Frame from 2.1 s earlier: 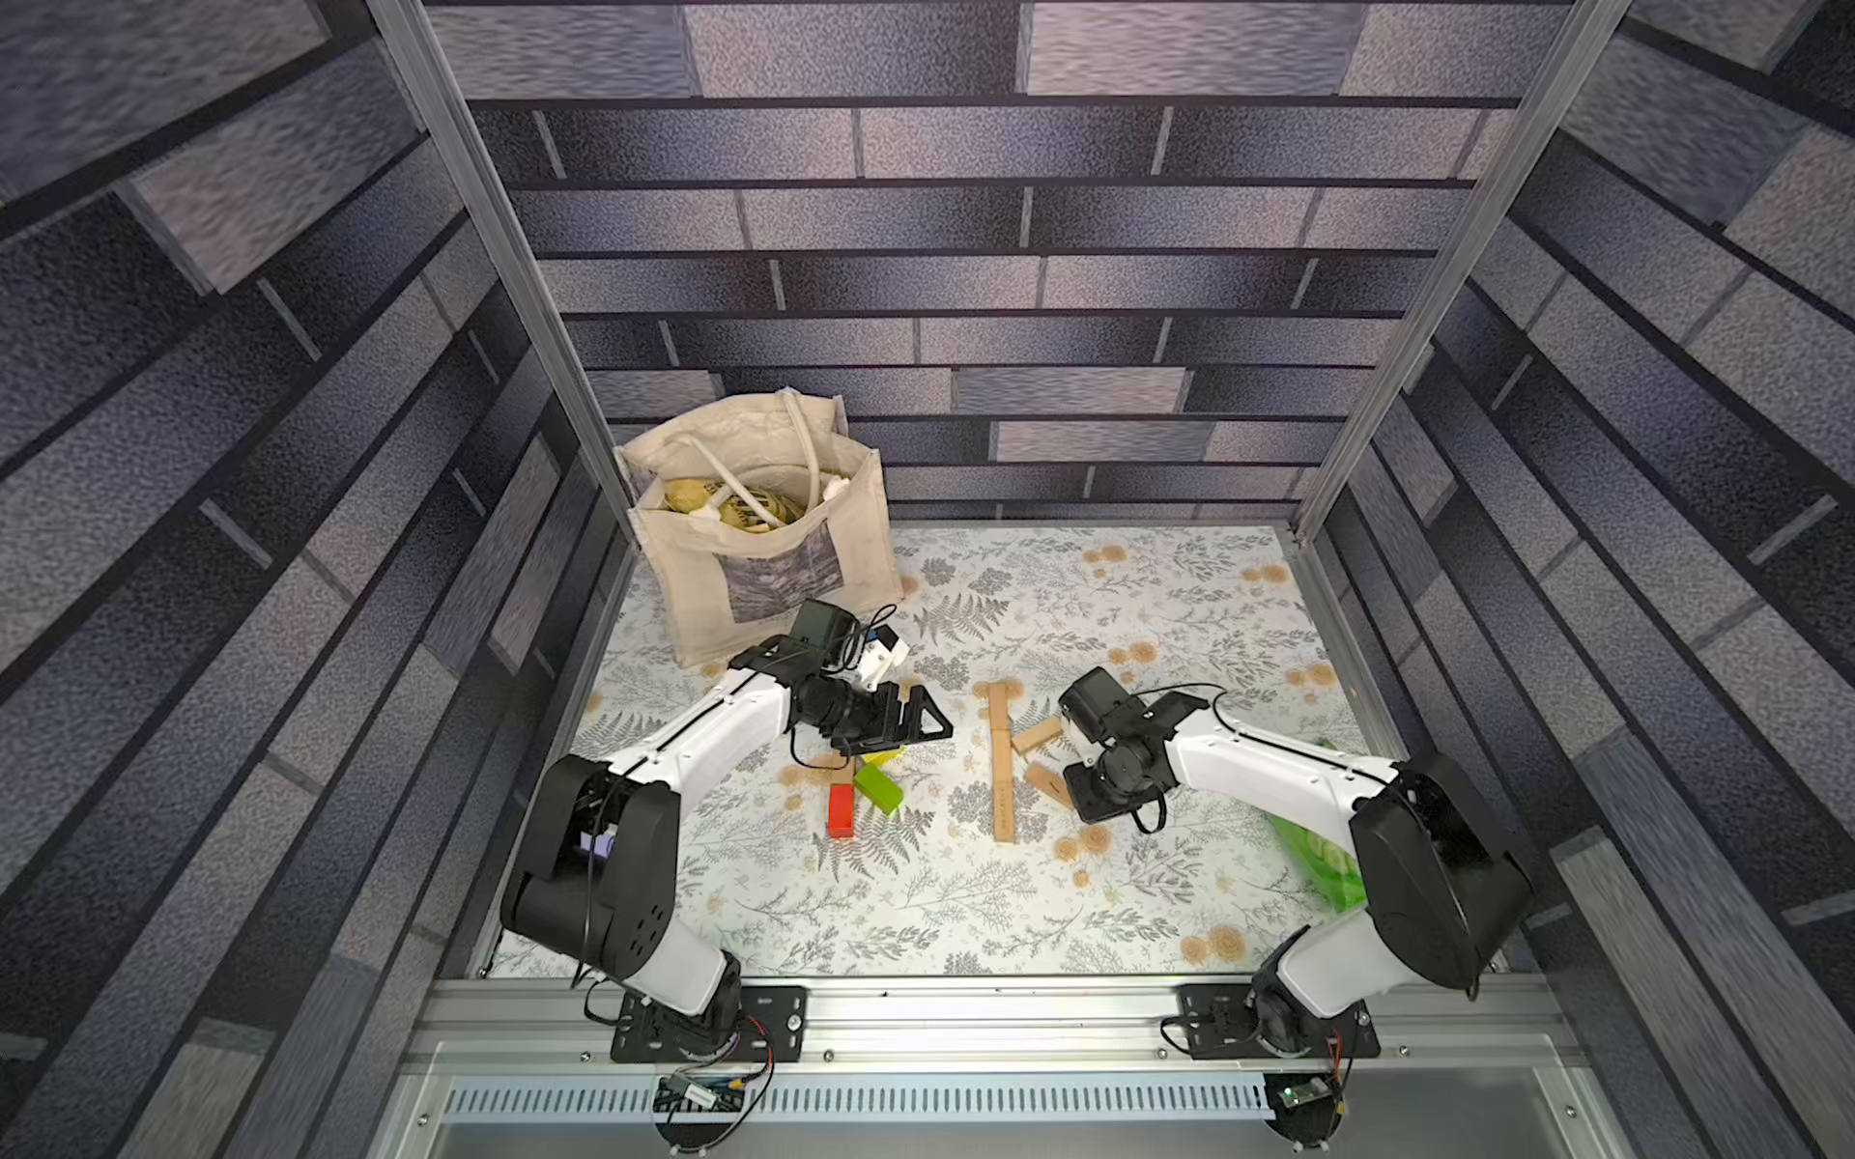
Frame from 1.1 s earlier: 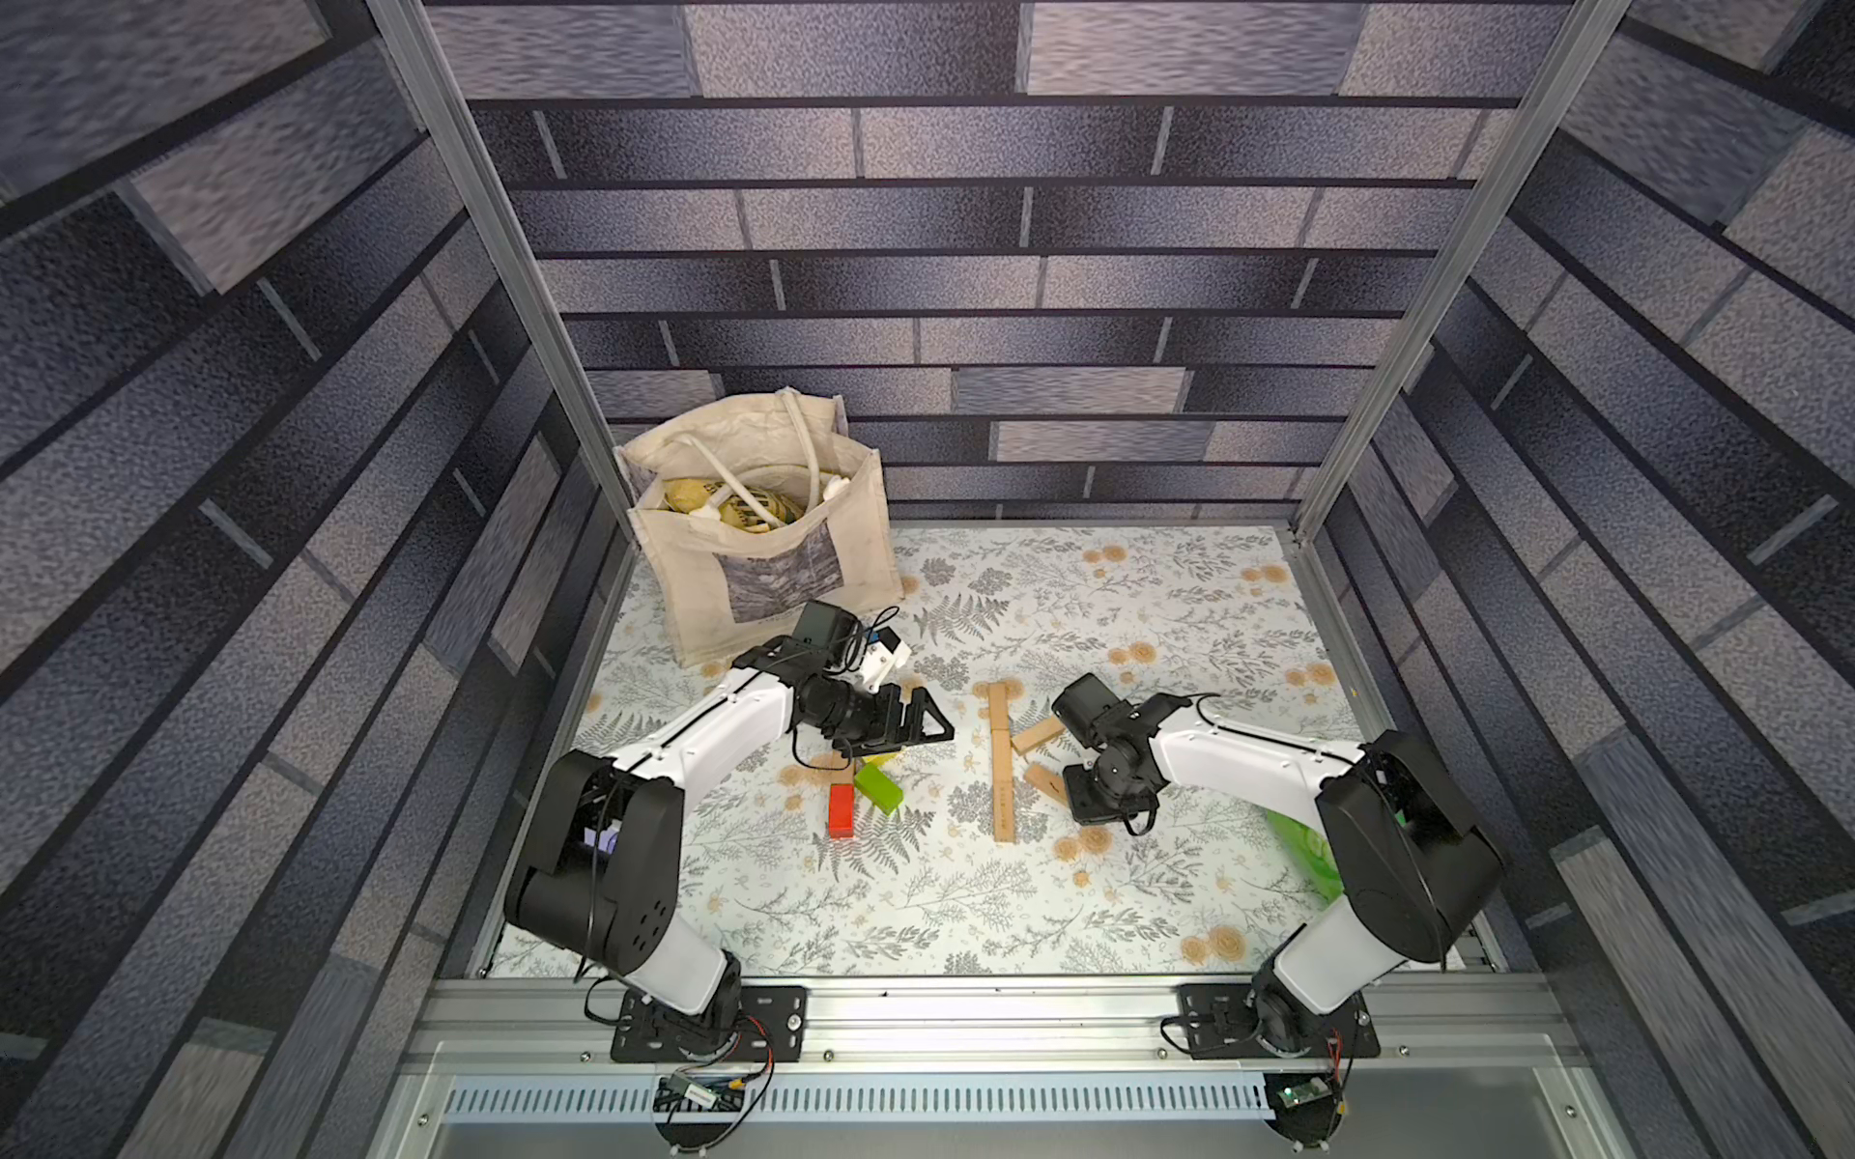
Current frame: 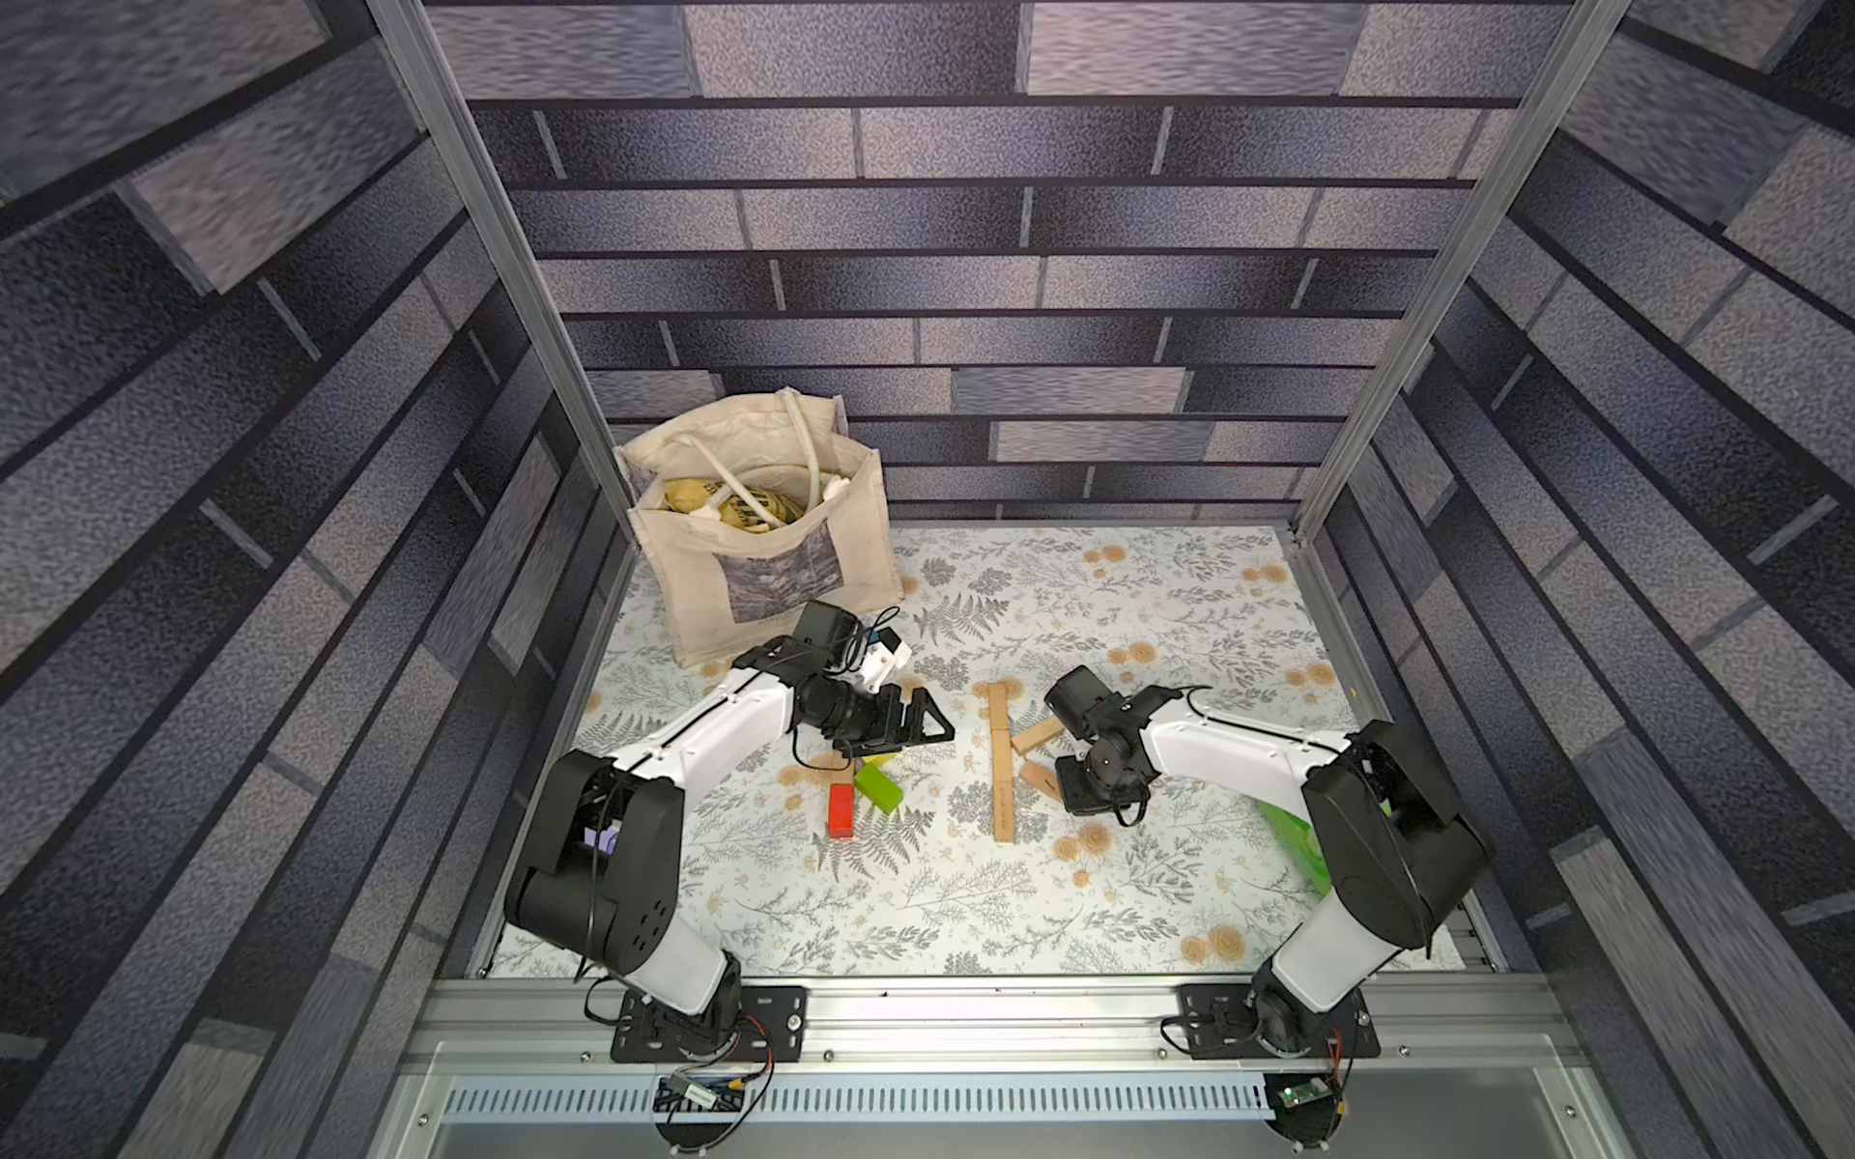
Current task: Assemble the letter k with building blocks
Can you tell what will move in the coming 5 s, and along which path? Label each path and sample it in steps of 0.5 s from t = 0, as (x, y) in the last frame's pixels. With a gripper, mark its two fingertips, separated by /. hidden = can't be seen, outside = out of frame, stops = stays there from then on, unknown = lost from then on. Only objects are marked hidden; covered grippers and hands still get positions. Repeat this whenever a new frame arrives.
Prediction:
robot's right gripper: (1077, 806)/(1090, 804) (1073, 799)/(1086, 797) (1072, 797)/(1084, 795) (1076, 782)/(1107, 777) (1036, 709)/(1054, 706) (1026, 703)/(1042, 701) (1027, 709)/(1043, 707) (1030, 715)/(1044, 713) (1031, 717)/(1048, 714) (1048, 697)/(1081, 692) (1066, 793)/(1099, 787)

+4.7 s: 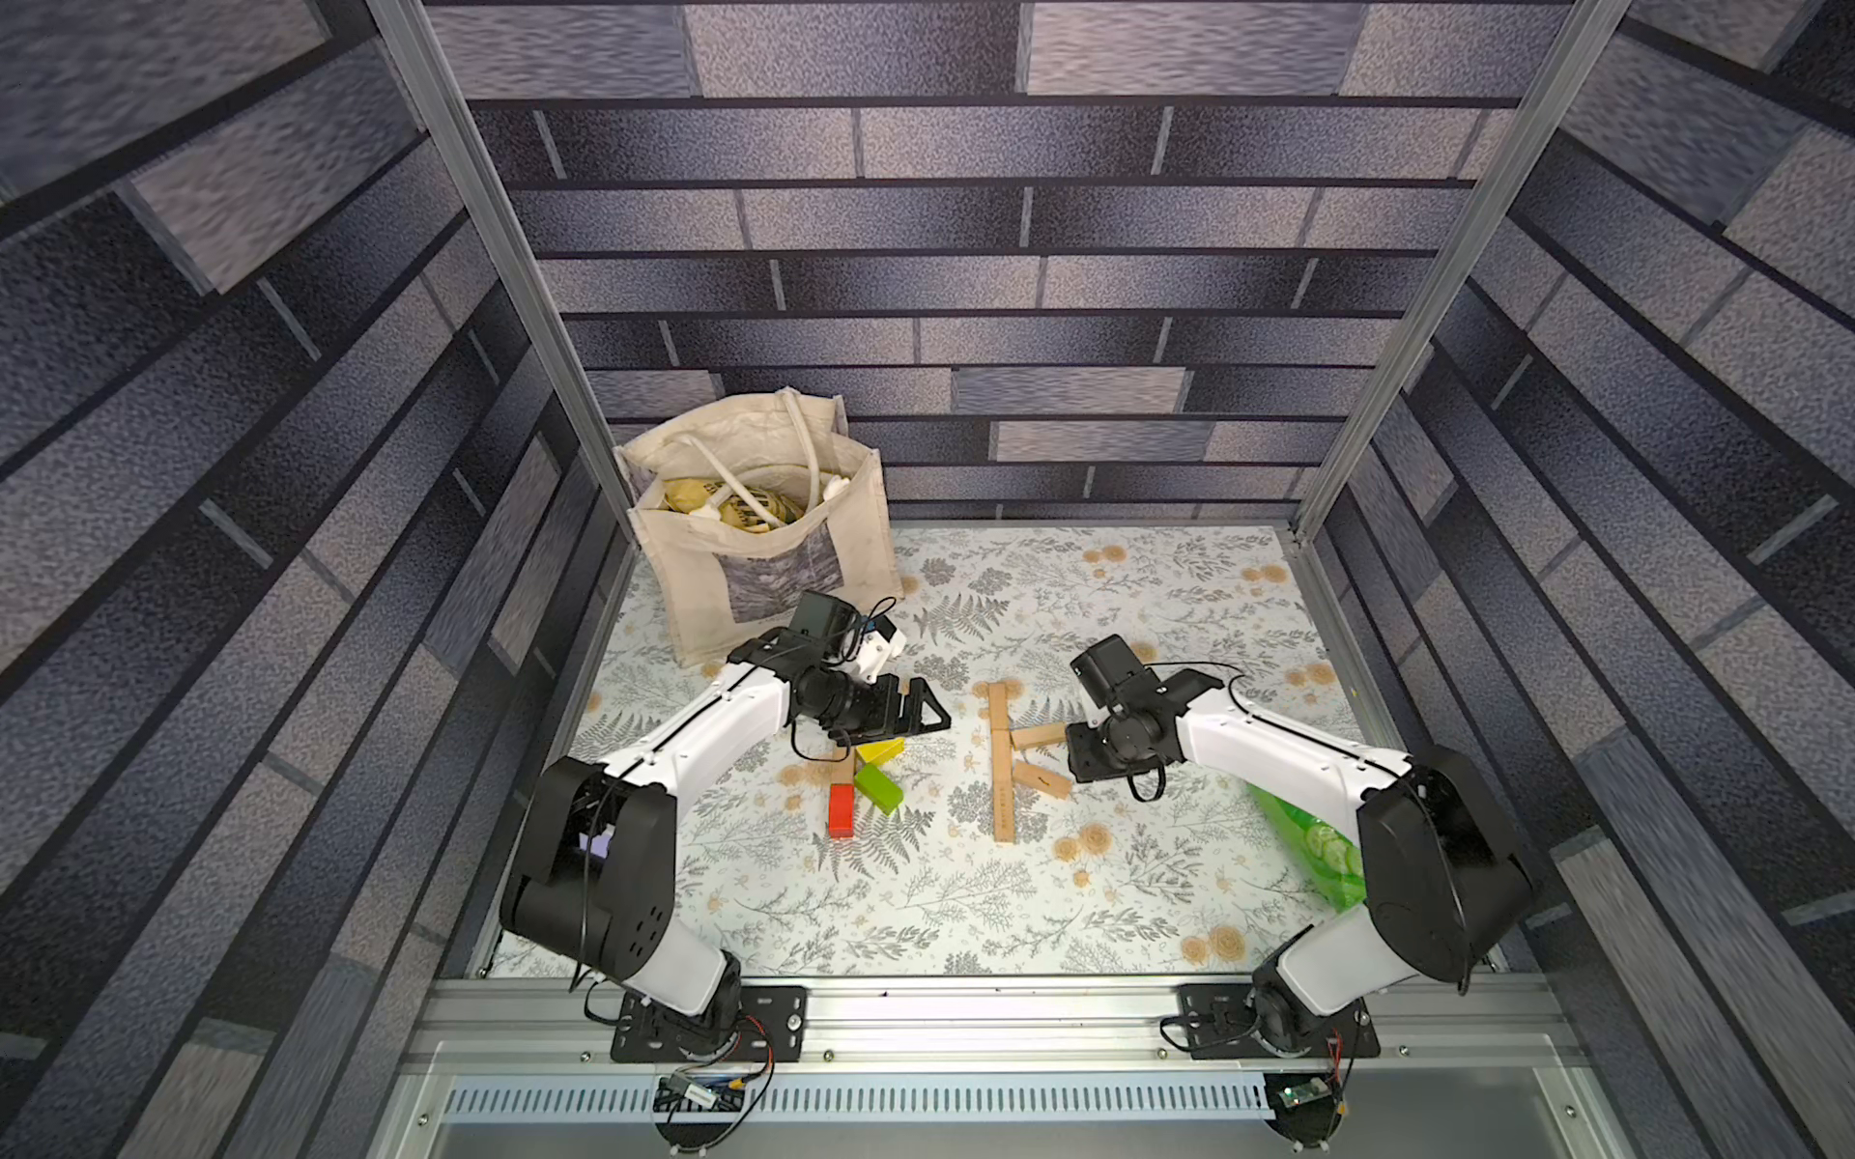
robot's right gripper: (1069, 765)/(1100, 761) (1063, 796)/(1096, 790) (1050, 798)/(1077, 795) (1033, 820)/(1054, 822) (1025, 807)/(1043, 809) (1030, 798)/(1047, 801) (1033, 795)/(1048, 797) (1017, 790)/(1032, 793) (1021, 788)/(1034, 791) (1027, 767)/(1082, 764) (1026, 760)/(1059, 728)

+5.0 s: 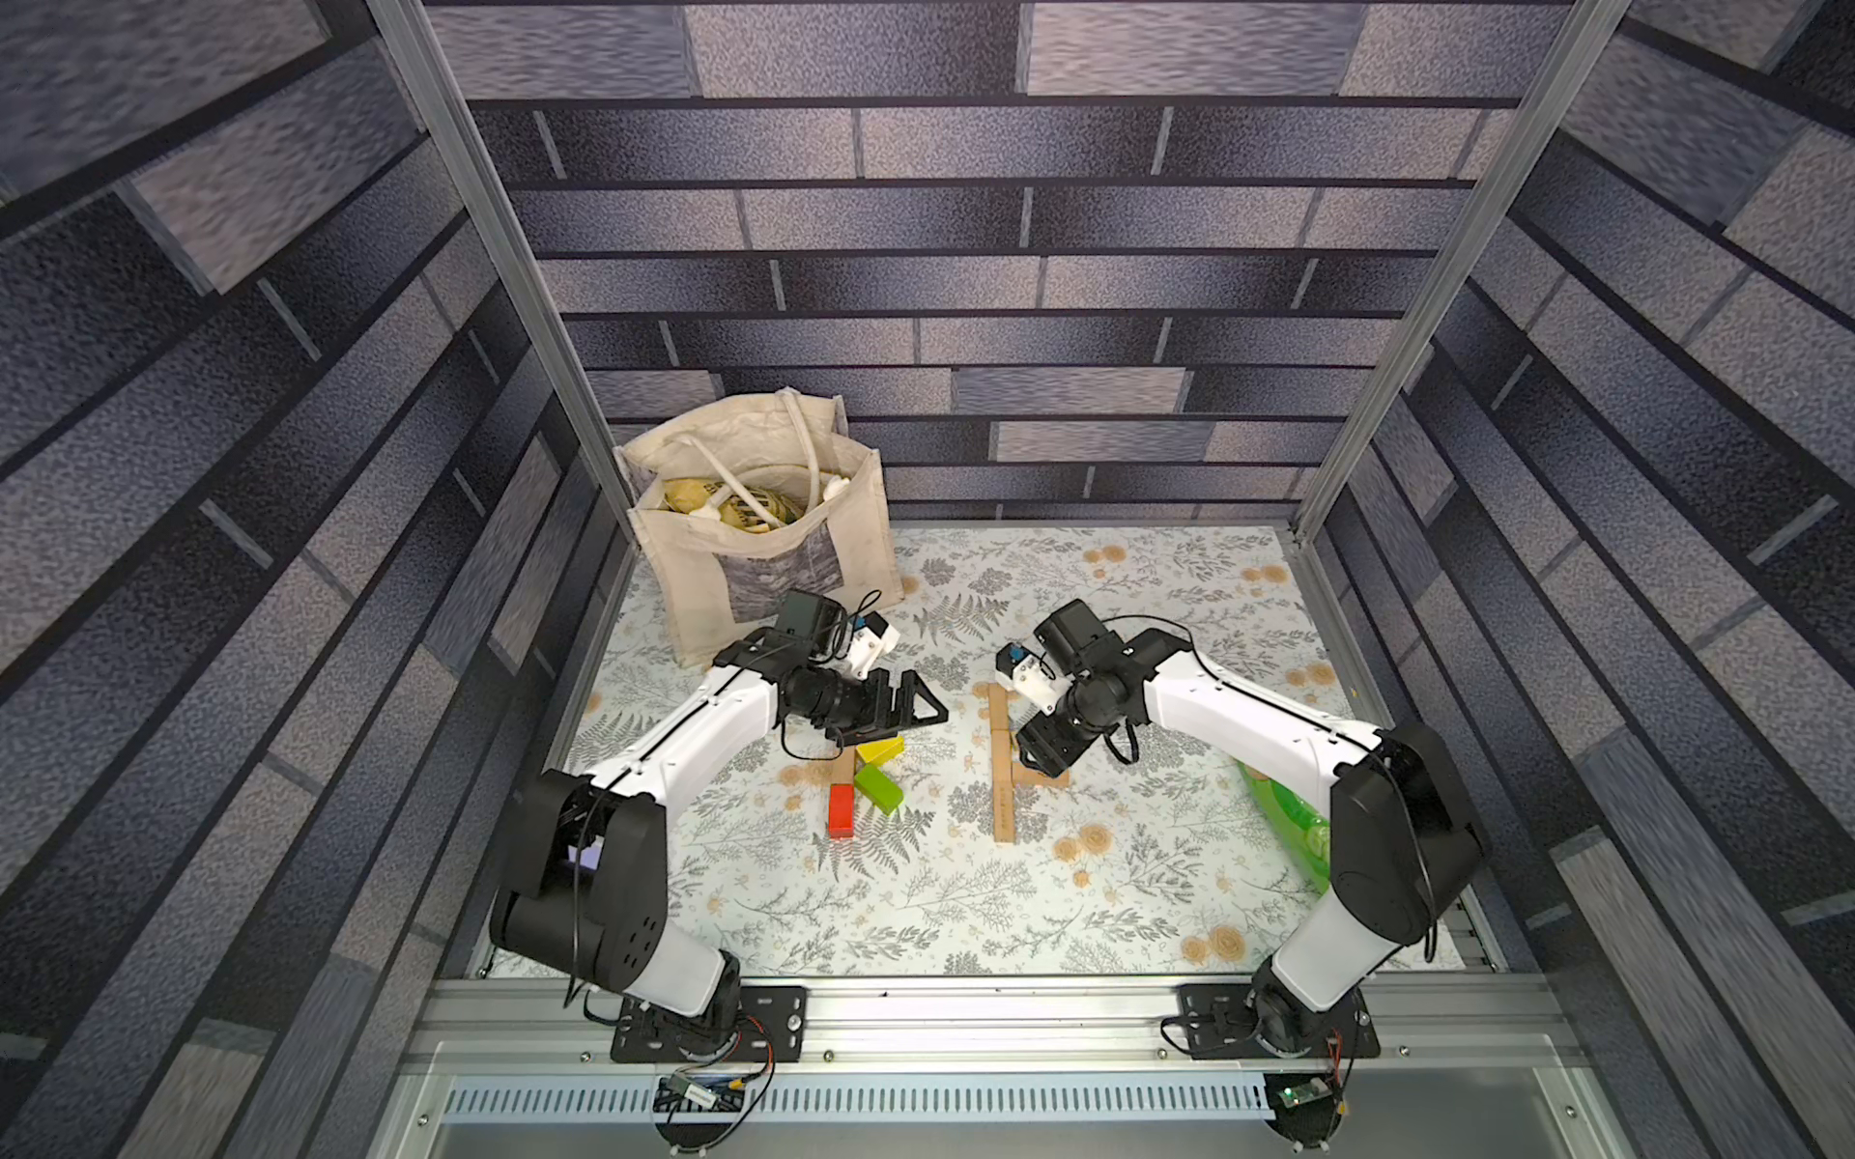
robot's right gripper: (1026, 760)/(1059, 728) (1037, 780)/(1061, 750) (1043, 776)/(1067, 747) (1044, 782)/(1065, 757) (1047, 789)/(1064, 766) (1052, 788)/(1069, 767) (1057, 793)/(1075, 768) (1048, 793)/(1066, 765) (1043, 788)/(1058, 761) (1054, 792)/(1062, 778) (1058, 801)/(1066, 786)

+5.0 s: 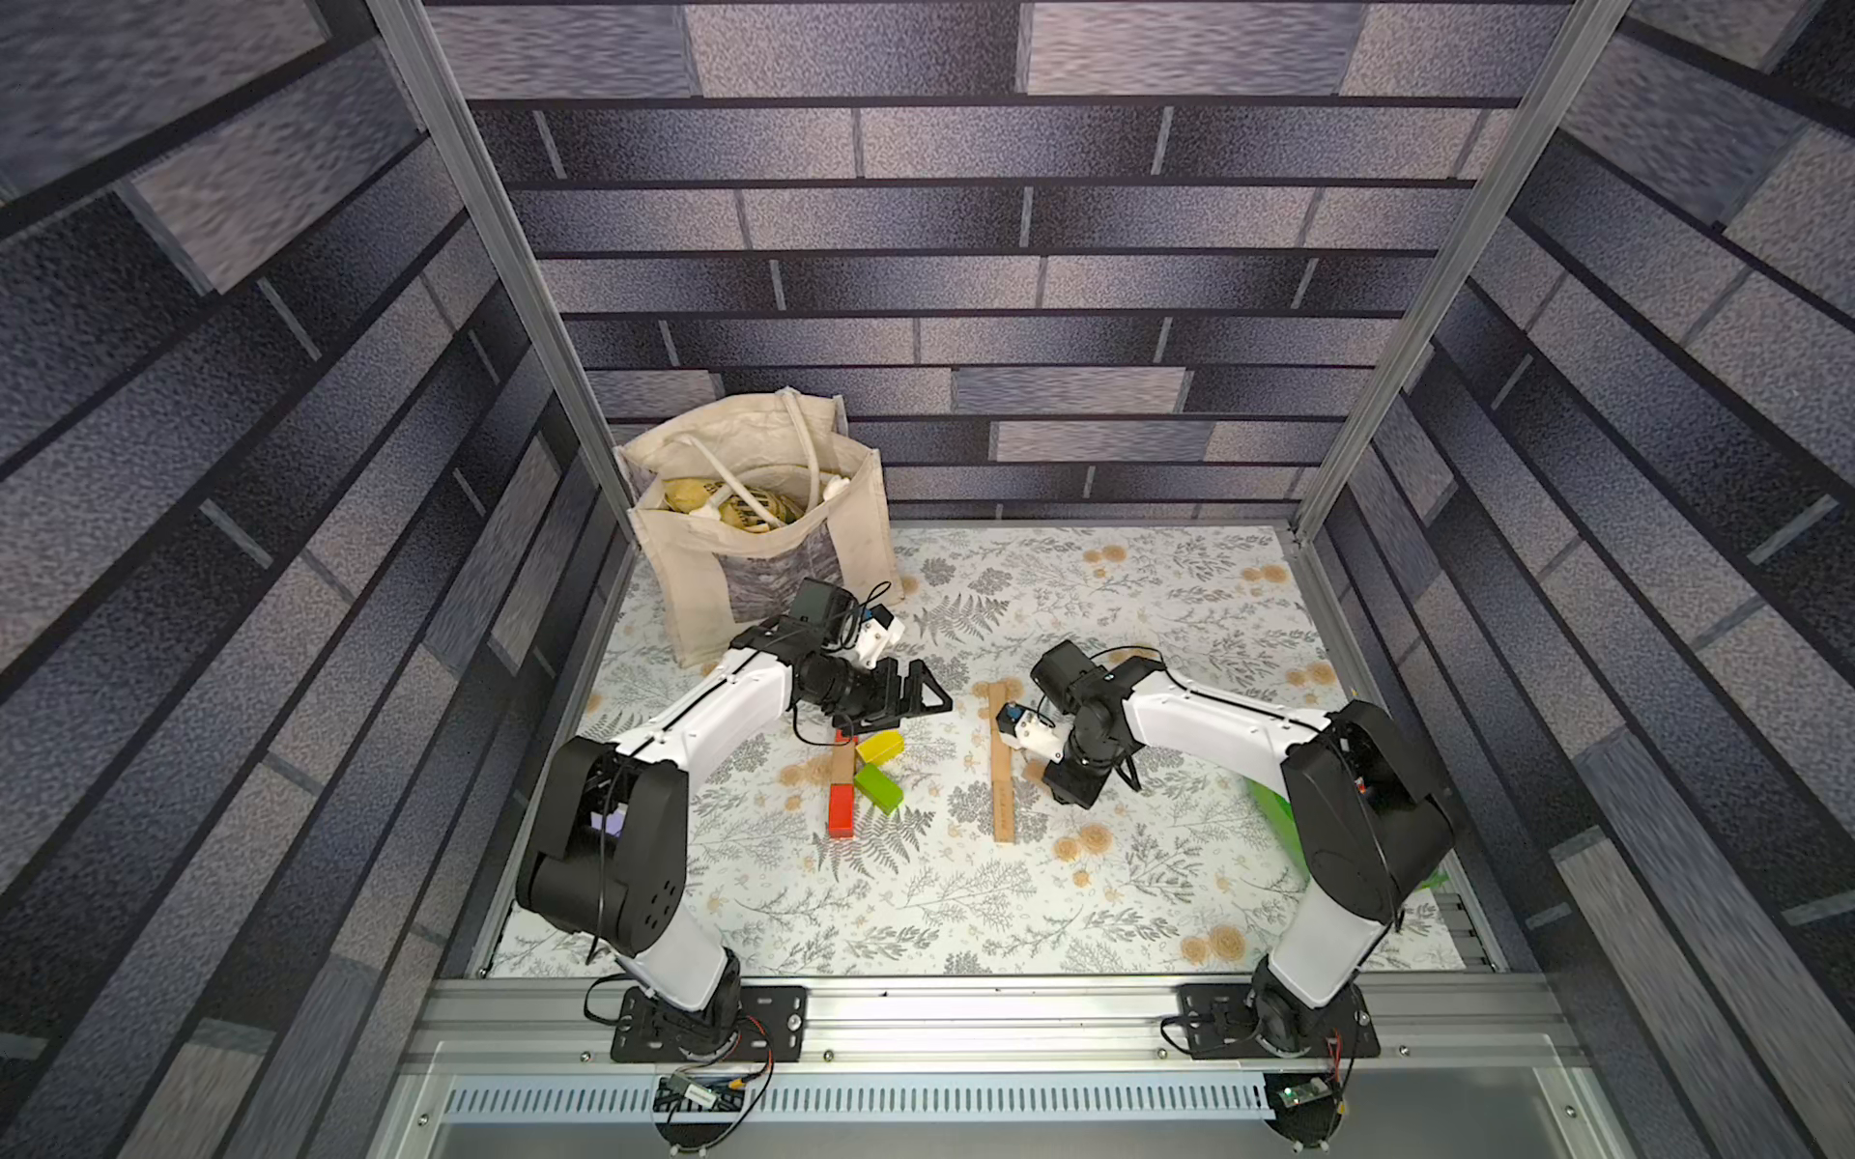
robot's left gripper: (901, 722)/(950, 707) (899, 726)/(949, 710) (897, 726)/(948, 711) (896, 725)/(947, 710) (909, 744)/(968, 739) (949, 757)/(976, 757) (963, 758)/(988, 758) (963, 770)/(981, 770) stops
robot's right gripper: (1058, 801)/(1067, 786) (1053, 801)/(1061, 787) (1046, 794)/(1055, 780) (1046, 791)/(1056, 774) (1047, 766)/(1070, 733) (1063, 760)/(1105, 740) (1072, 783)/(1132, 773) stops

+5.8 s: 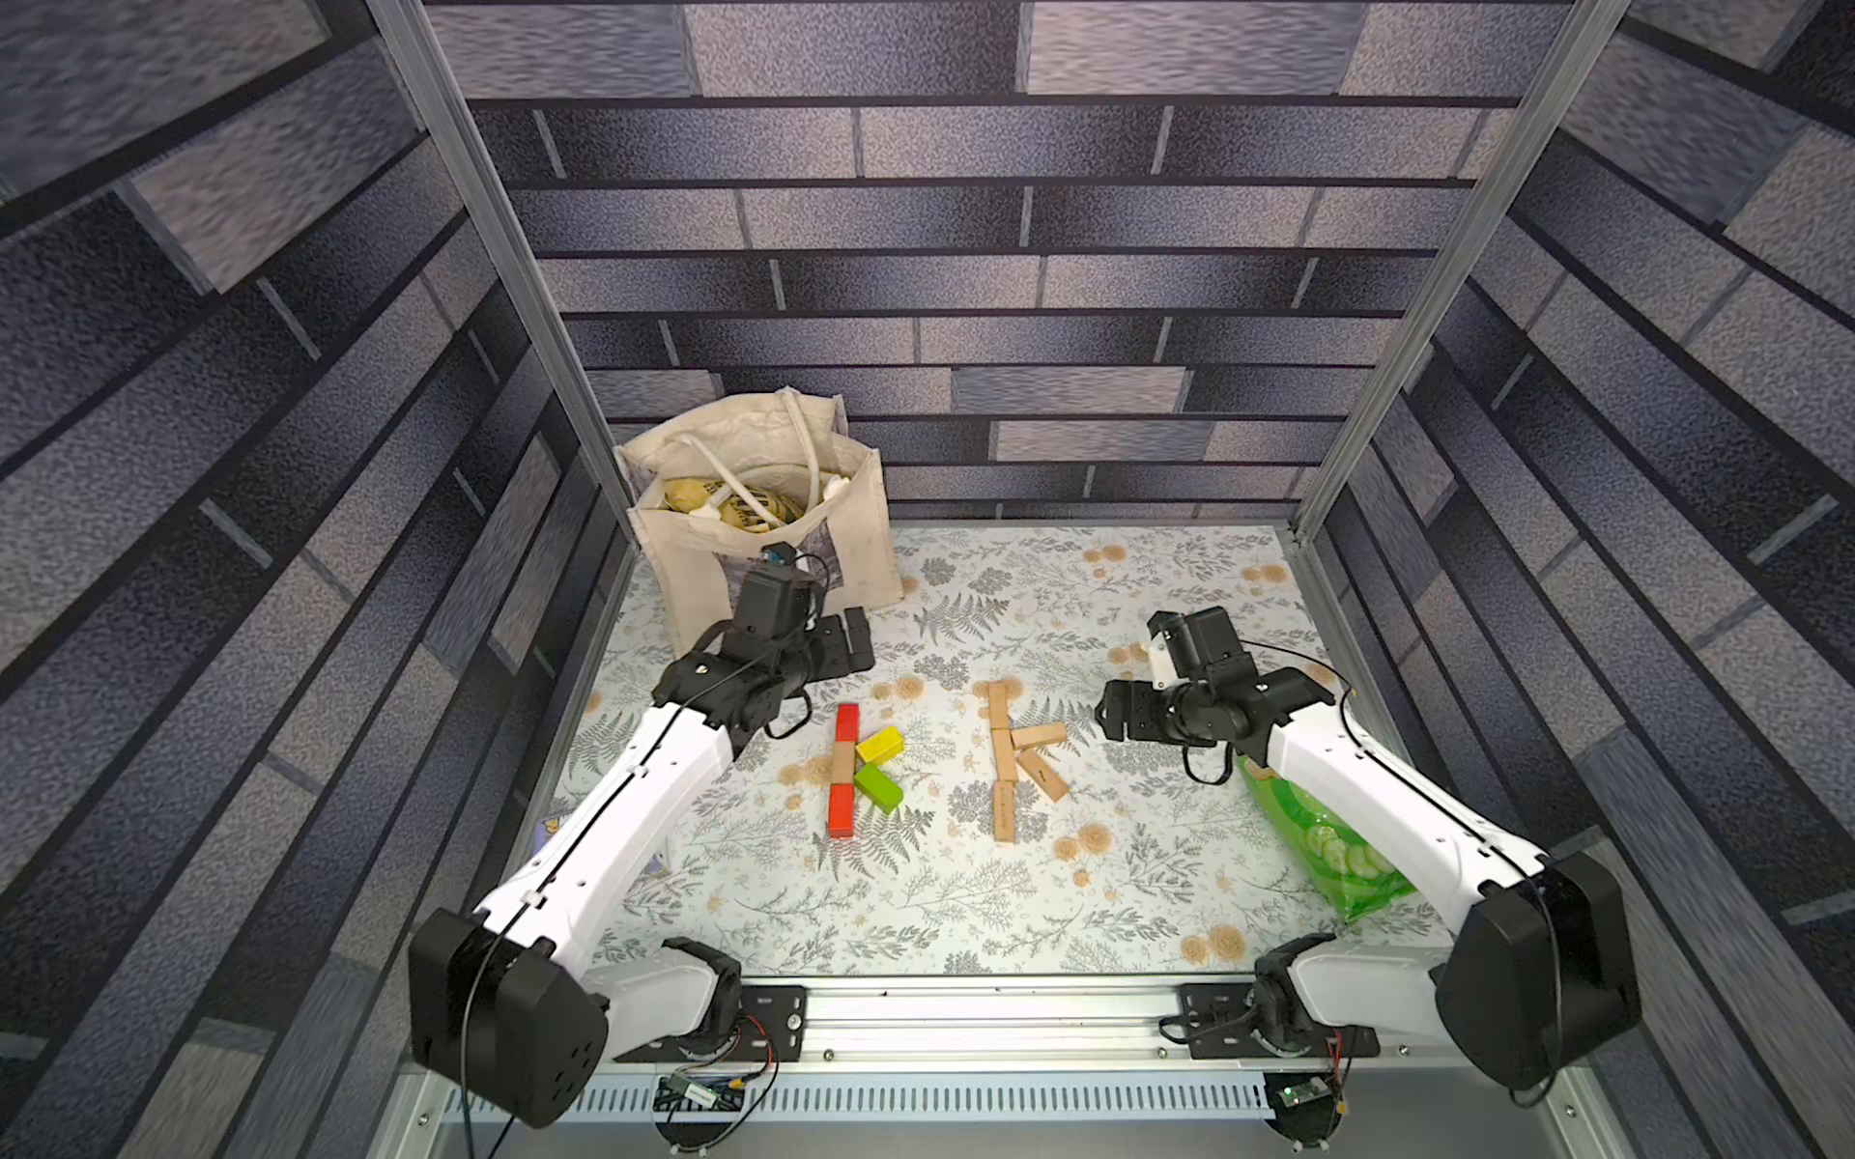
robot's left gripper: (799, 645)/(872, 633) (833, 713)/(899, 708) (866, 722)/(934, 717) (866, 723)/(934, 717) (920, 732)/(969, 733) (949, 742)/(972, 741) (955, 755)/(974, 753) (963, 753)/(984, 751) stops
robot's right gripper: (1096, 715)/(1157, 720) (1089, 763)/(1132, 765) (1073, 739)/(1113, 737) (1049, 735)/(1090, 732) (1073, 749)/(1118, 747) (1058, 753)/(1102, 752) (1041, 753)/(1084, 752) stops

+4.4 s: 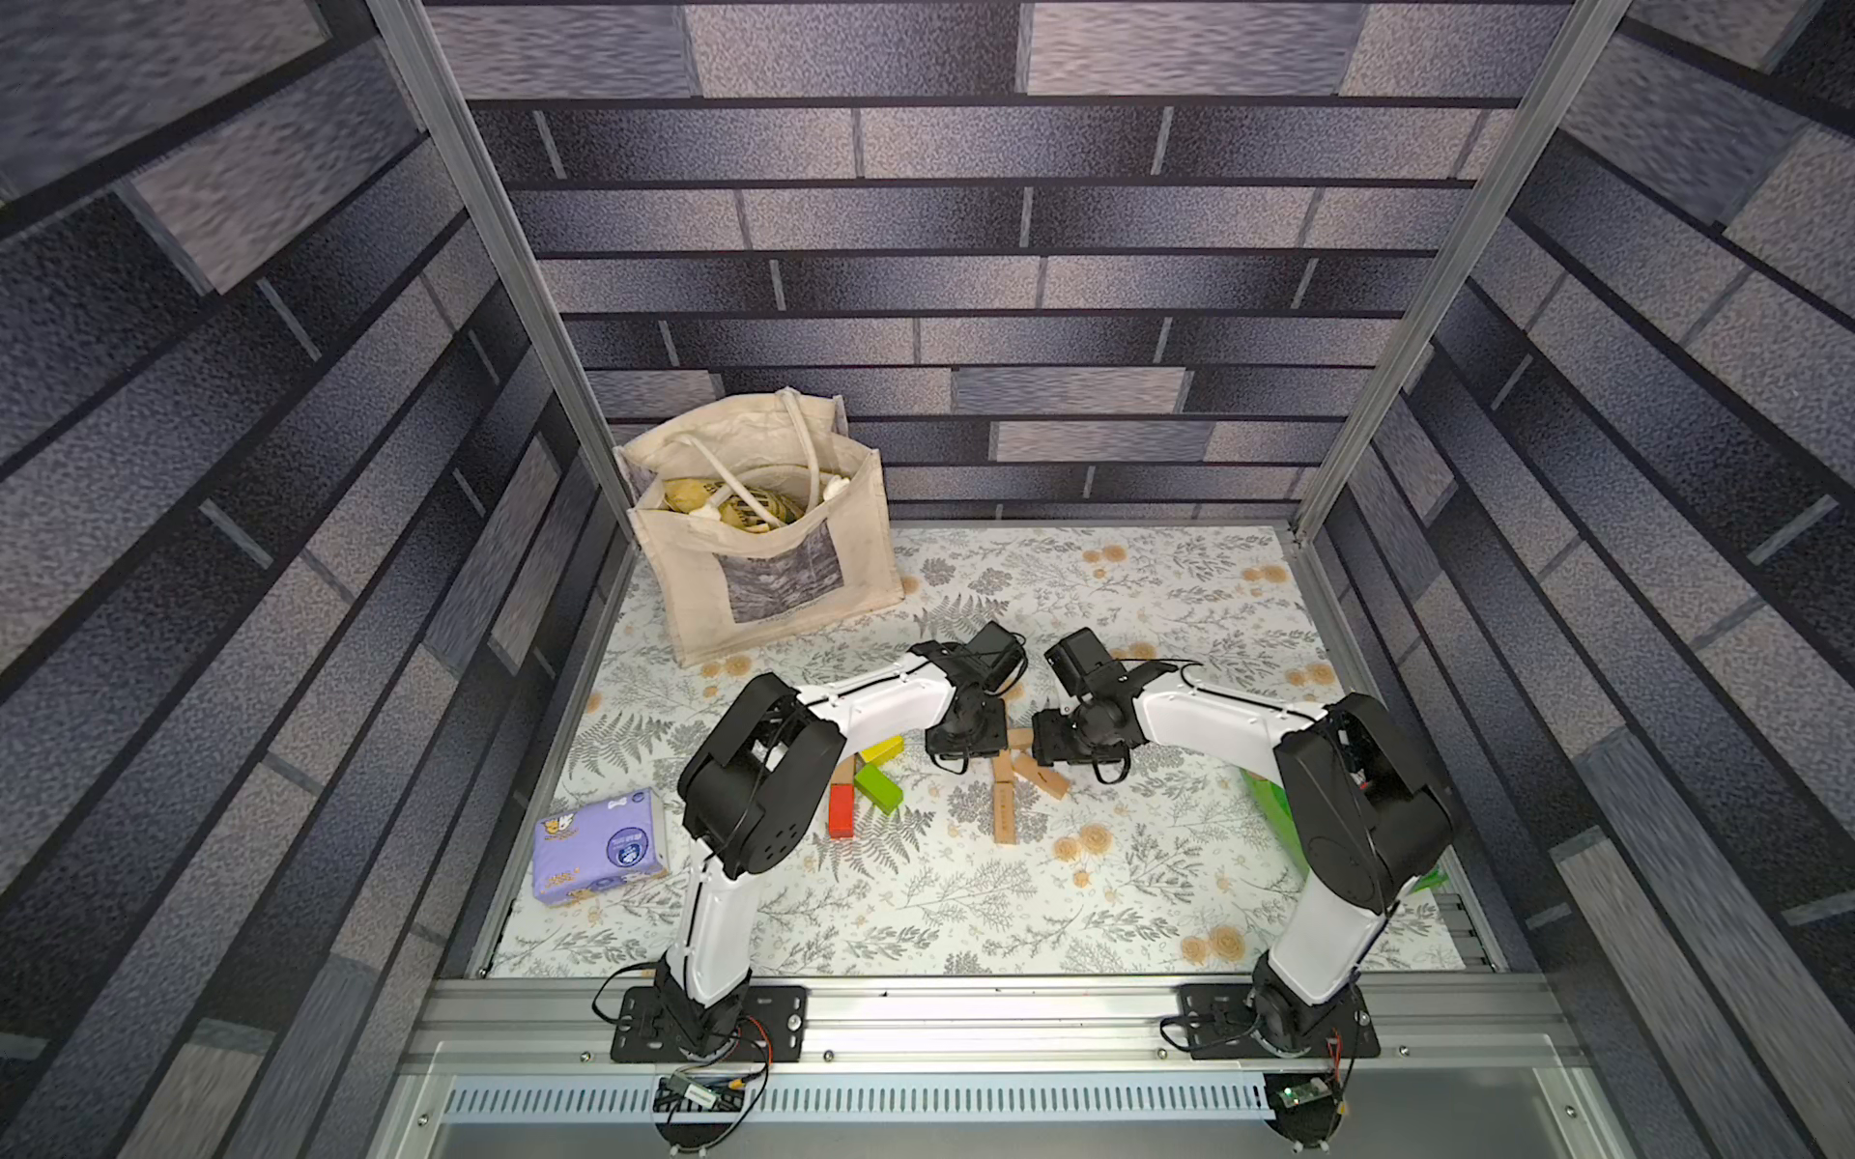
robot's left gripper: (966, 751)/(989, 749) (964, 750)/(990, 748) (962, 746)/(994, 744) (948, 745)/(984, 744) (997, 697)/(1028, 703) (1027, 712)/(1041, 713) (1026, 713)/(1040, 715) stops
robot's right gripper: (1032, 754)/(1074, 753) (1032, 754)/(1073, 752) (1022, 752)/(1062, 750) (1030, 743)/(1073, 740) (1071, 751)/(1116, 754) (1065, 756)/(1109, 762) (1059, 748)/(1102, 754) stops

